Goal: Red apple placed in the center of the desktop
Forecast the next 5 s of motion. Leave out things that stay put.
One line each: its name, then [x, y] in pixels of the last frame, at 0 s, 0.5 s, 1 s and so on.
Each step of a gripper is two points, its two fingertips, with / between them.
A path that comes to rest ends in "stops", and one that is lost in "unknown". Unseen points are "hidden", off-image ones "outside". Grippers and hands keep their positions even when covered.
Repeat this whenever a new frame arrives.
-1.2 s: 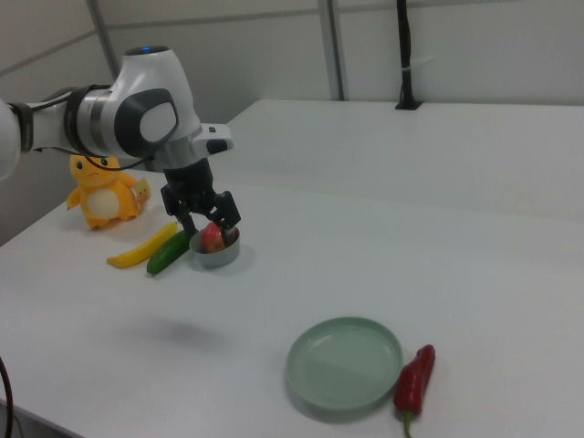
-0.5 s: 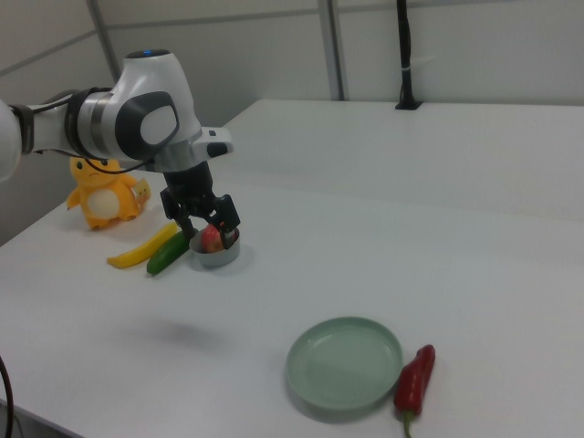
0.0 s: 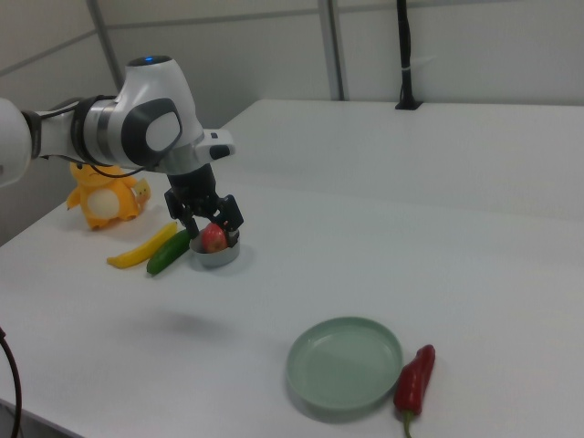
red apple: [217, 237] [217, 237] [217, 237] [217, 237] [218, 237] [222, 230] [228, 220] [233, 210] [247, 240] [260, 266] [265, 271]
gripper: [234, 244]/[198, 237] [231, 225]/[199, 216] [231, 220]/[201, 213] [234, 231]/[205, 226] [234, 232]/[212, 229] [226, 225]/[204, 222] [226, 182]/[203, 179] [248, 199]/[224, 197] [269, 235]/[244, 233] [279, 261]/[254, 259] [285, 261]/[261, 259]

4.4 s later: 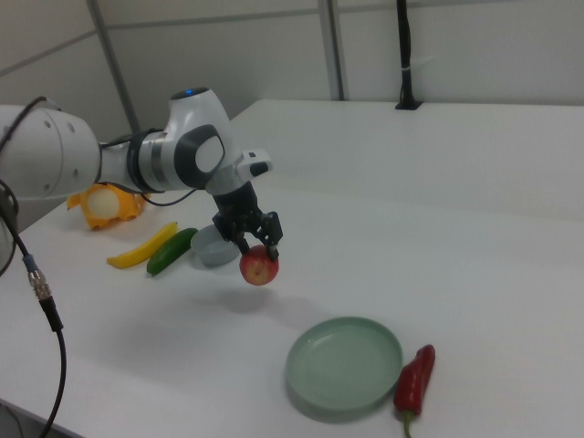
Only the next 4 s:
red apple: [259, 266] [264, 270] [268, 275] [270, 277] stops
gripper: [275, 257]/[251, 255] [286, 261]/[261, 259] [286, 266]/[261, 264] [289, 265]/[255, 262] [283, 256]/[249, 254] [256, 215]/[221, 215] [233, 203]/[201, 193] [232, 220]/[200, 209] [231, 222]/[196, 214]

